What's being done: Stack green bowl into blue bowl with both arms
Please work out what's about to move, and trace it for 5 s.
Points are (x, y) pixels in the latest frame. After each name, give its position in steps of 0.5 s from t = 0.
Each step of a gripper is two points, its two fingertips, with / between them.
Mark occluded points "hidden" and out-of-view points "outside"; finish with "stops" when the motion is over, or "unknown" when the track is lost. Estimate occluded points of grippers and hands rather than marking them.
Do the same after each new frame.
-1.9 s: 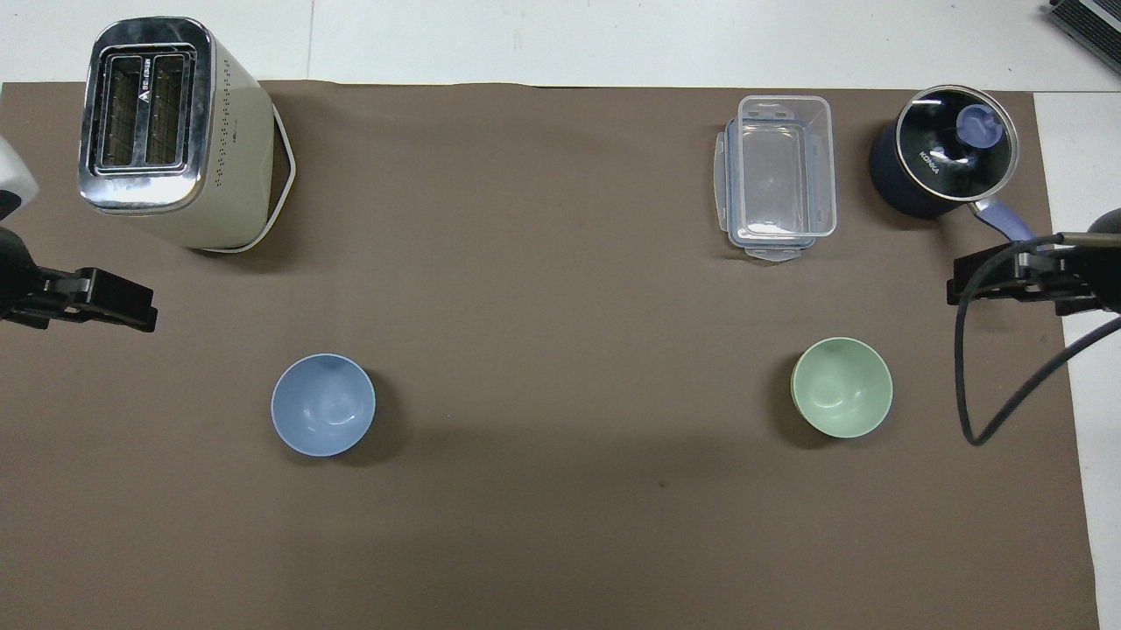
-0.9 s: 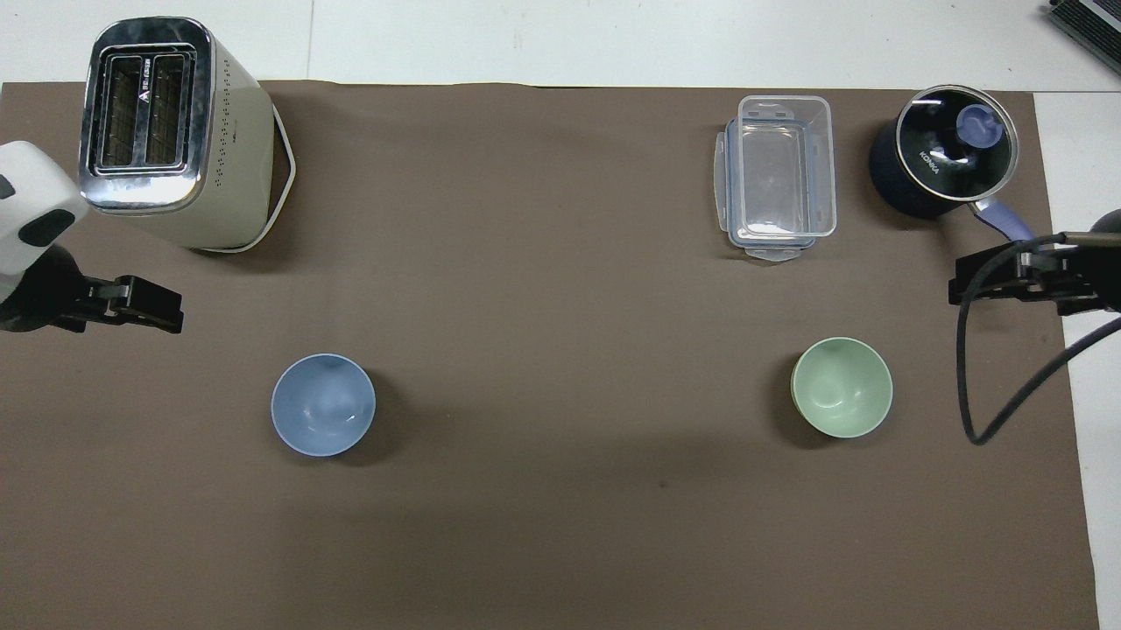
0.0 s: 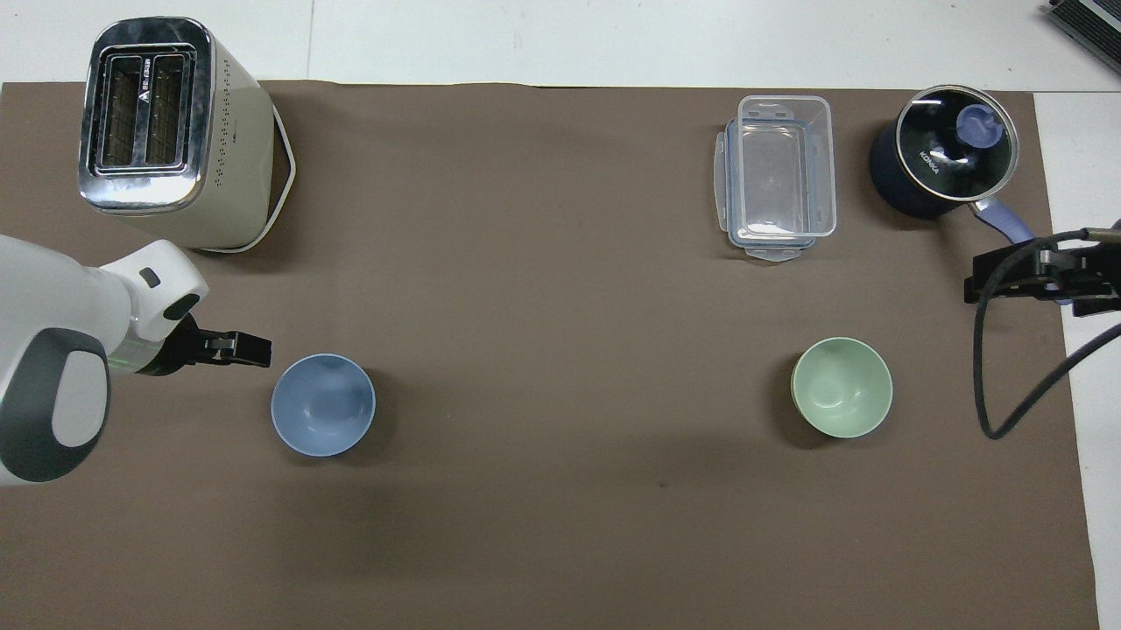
blue bowl: (322, 404) (322, 404) (325, 392) (331, 380) (397, 393) (517, 427) (596, 455) stops
robot's left gripper: (262, 356)/(193, 355) (303, 379)/(242, 379) (290, 387)/(283, 387) (280, 371)/(277, 371) (360, 387)/(356, 387) (470, 418)/(467, 418) (551, 450)/(547, 450) (566, 424)/(534, 429) (482, 360)/(417, 372) (304, 298)/(235, 303) (198, 283)/(110, 283)
robot's right gripper: (1076, 304)/(972, 292) (1073, 301)/(969, 289) (1080, 292)/(974, 281) (1080, 291)/(975, 280) (1080, 291)/(975, 280) (1080, 291)/(975, 280) (1081, 289)/(976, 282) (1082, 289)/(977, 282) (1074, 286)/(971, 279) (1051, 310)/(958, 307) (988, 368)/(910, 364)

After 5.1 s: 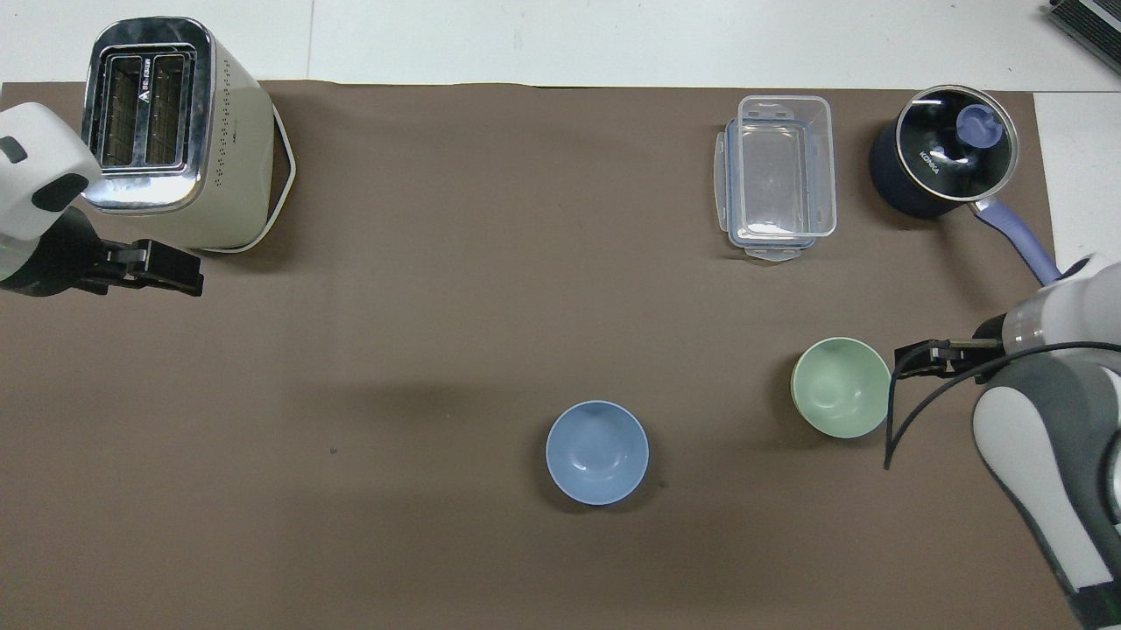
green bowl: (841, 387) (841, 387) (841, 387) (842, 393) (839, 393) (788, 407) (663, 453) (618, 462) (605, 459) (600, 455) (599, 450)
robot's left gripper: (192, 283)/(103, 283) (172, 280)/(81, 281) stops
robot's right gripper: (981, 373)/(905, 368) (929, 403)/(865, 399) (924, 405)/(860, 402) (901, 405)/(874, 403) (893, 397)/(889, 397) (851, 399)/(848, 399) (703, 447)/(699, 448) (675, 452)/(671, 452) (660, 451)/(657, 451) (656, 445)/(653, 445) (657, 443)/(645, 444)

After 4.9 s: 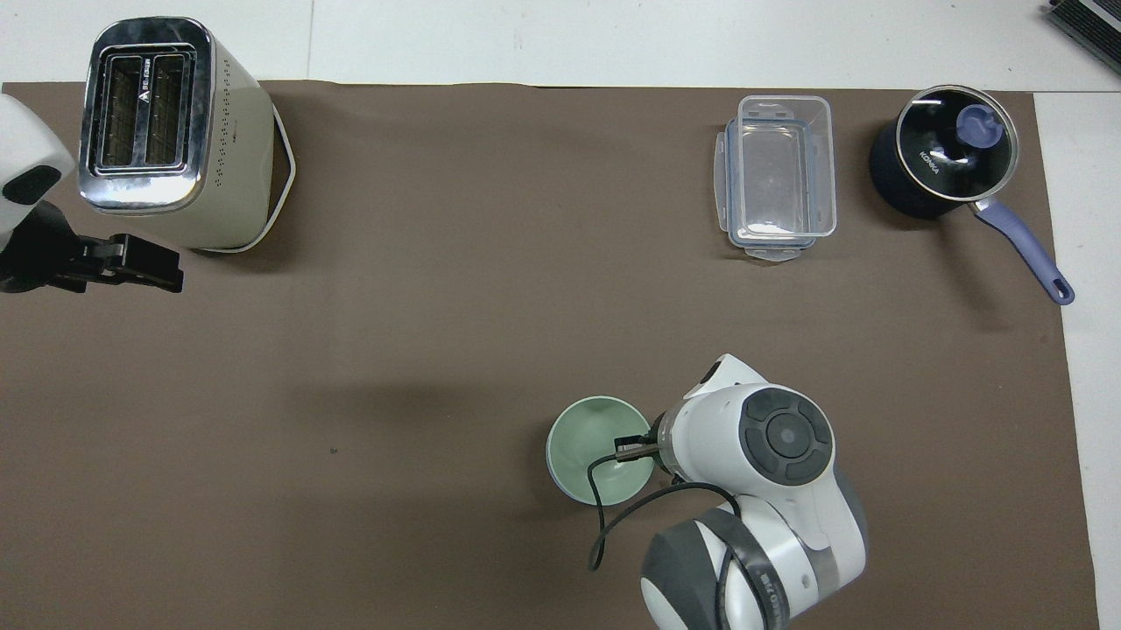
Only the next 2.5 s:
robot's right gripper: (654, 443)/(650, 444) (677, 429)/(624, 435) (824, 378)/(749, 379) (1004, 295)/(908, 289) (1069, 267)/(962, 259) (1065, 279)/(959, 268)

